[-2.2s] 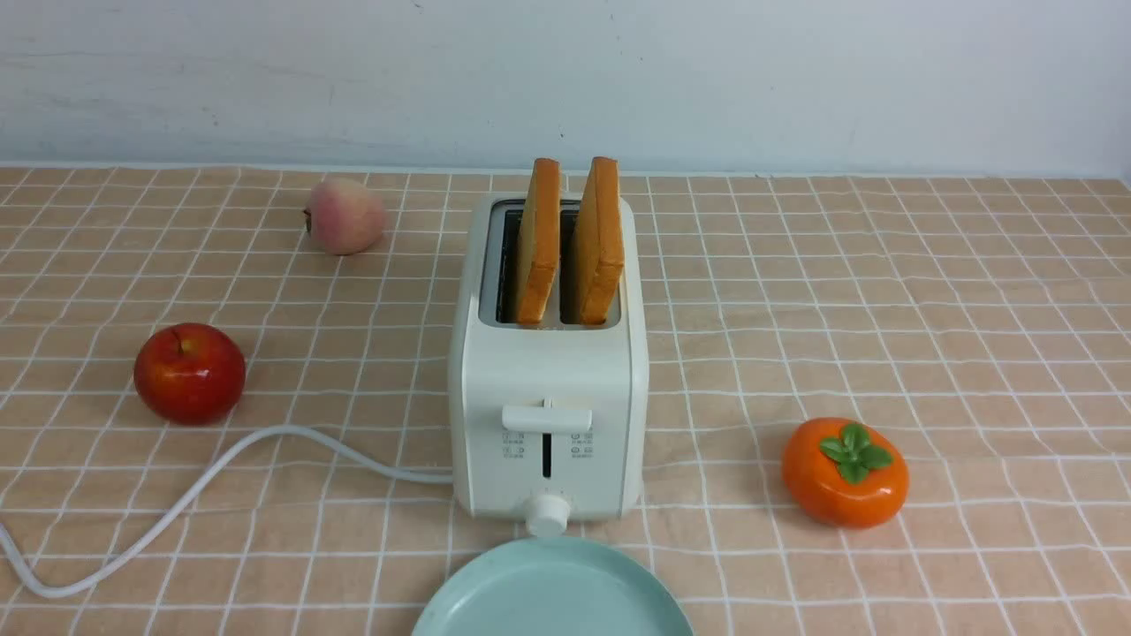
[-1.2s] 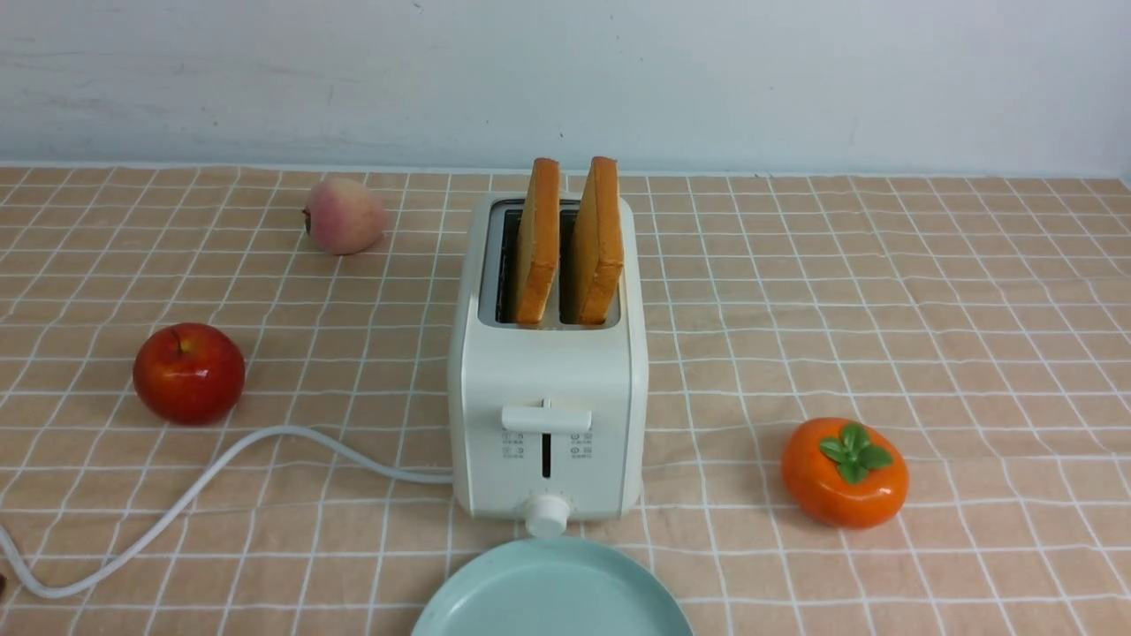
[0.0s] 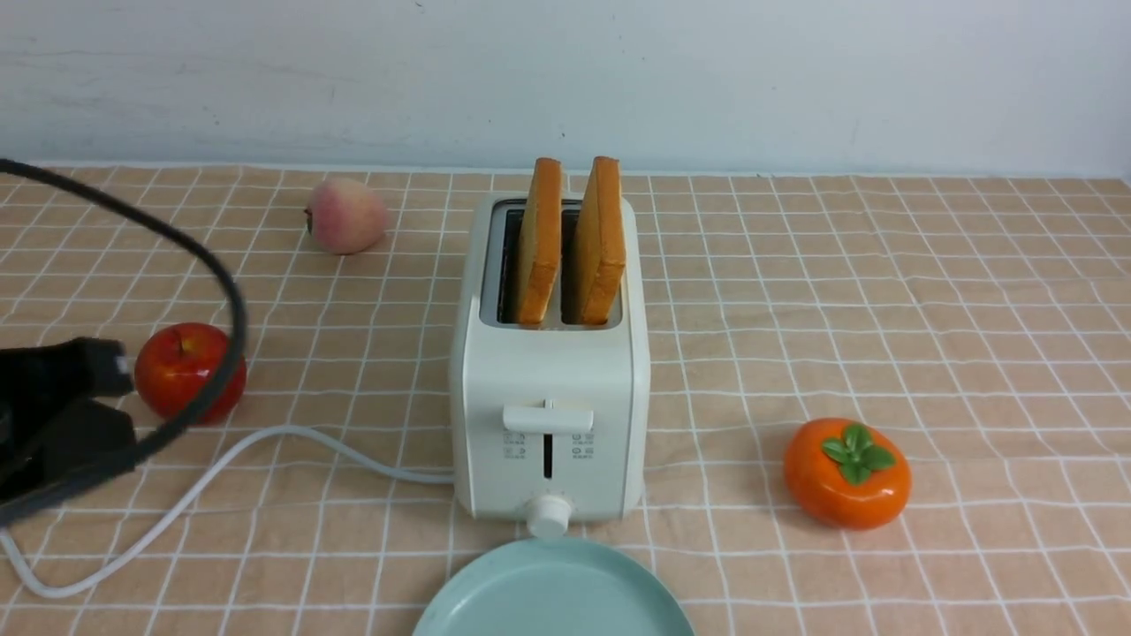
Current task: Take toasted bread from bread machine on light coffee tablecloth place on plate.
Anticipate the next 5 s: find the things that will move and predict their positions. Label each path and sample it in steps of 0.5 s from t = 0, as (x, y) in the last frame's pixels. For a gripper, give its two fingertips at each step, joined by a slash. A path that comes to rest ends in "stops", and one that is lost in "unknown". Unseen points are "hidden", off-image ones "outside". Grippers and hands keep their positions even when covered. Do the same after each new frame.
toasted bread slice: (537, 247) (537, 247) (538, 247) (537, 235) (528, 196) (558, 419) (577, 595) (565, 619) (558, 629) stops
robot's left gripper: (120, 436)/(120, 436) (363, 357)/(363, 357) (487, 249)/(532, 241) (517, 262)/(572, 252) (497, 37)/(516, 32) (490, 505)/(507, 502) (517, 624)/(531, 623) outside (283, 595)/(283, 595) (99, 539)/(99, 539) (63, 605)/(63, 605)
robot's right gripper: outside outside (1024, 624)/(1025, 625) (1022, 605)/(1024, 605) (1022, 598)/(1024, 598) (1020, 593)/(1024, 593) (1021, 583)/(1026, 583) (1036, 531)/(1042, 531) (996, 459)/(1004, 461) (782, 359)/(819, 361) (590, 227)/(678, 238)

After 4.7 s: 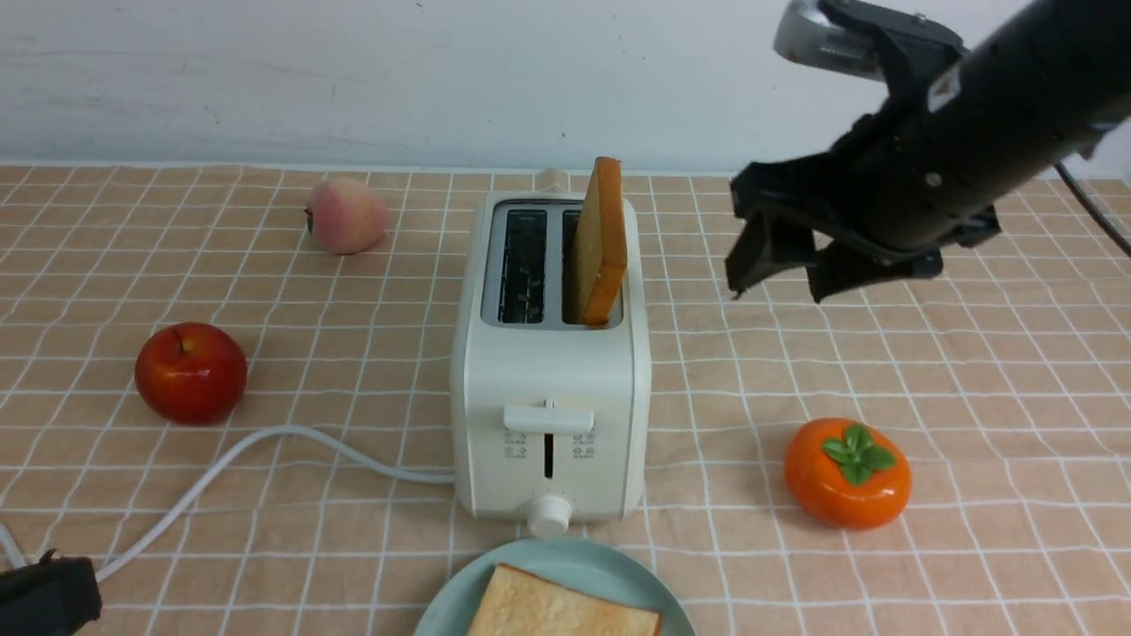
toasted bread slice: (599, 247) (606, 240) (684, 111) (624, 400) (578, 603) (579, 612) stops
robot's left gripper: (70, 579)/(70, 579) (59, 604)/(59, 604) (45, 602)/(45, 602) (13, 572)/(13, 572) outside outside outside outside outside outside outside
robot's right gripper: (730, 281)/(802, 286) (568, 235)/(636, 242) (680, 67)/(699, 67) (721, 452)/(737, 449) (562, 605)/(578, 607) (633, 582)/(679, 576) (1052, 304)/(1058, 303) outside outside stops

